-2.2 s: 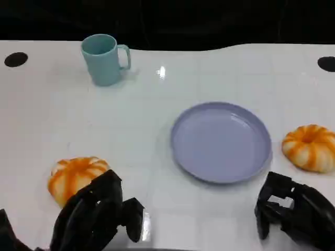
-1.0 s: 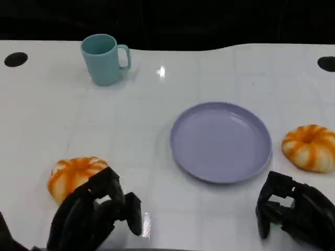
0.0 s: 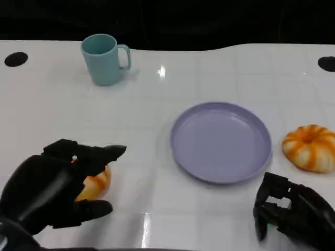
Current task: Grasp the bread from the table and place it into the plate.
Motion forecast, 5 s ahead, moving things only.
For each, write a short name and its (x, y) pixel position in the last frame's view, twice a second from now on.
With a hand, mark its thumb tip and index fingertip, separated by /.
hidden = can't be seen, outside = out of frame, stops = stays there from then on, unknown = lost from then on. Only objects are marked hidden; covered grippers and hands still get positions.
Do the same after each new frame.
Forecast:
orange striped bread roll: (80, 183) (80, 183) (79, 182) (79, 181) (82, 173) (80, 164) (85, 152) (96, 136) (138, 114) (174, 105) (200, 116)
hand on the left: (112, 209)/(126, 148) (91, 218)/(115, 155) (83, 213)/(106, 157) (79, 205)/(101, 159) (88, 194)/(104, 156) (94, 183)/(101, 153) (102, 168)/(103, 145) (116, 150)/(111, 132) (155, 124)/(152, 115) (189, 115)/(189, 109) (218, 128)/(217, 122)

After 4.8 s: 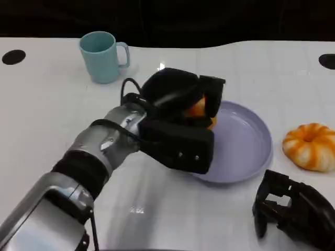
orange striped bread roll: (194, 111) (208, 122) (227, 100) (218, 113) (209, 127) (205, 136) (209, 140) (213, 144) (216, 146) stops
hand on the left: (211, 122)/(211, 117) (228, 136)/(226, 131) (220, 144)/(245, 105) (219, 143)/(234, 114) (219, 141)/(224, 122) (215, 141)/(216, 127) (207, 143)/(212, 127) (198, 144)/(208, 126) (179, 163)/(184, 143) (154, 195)/(145, 174) (145, 213)/(130, 186)

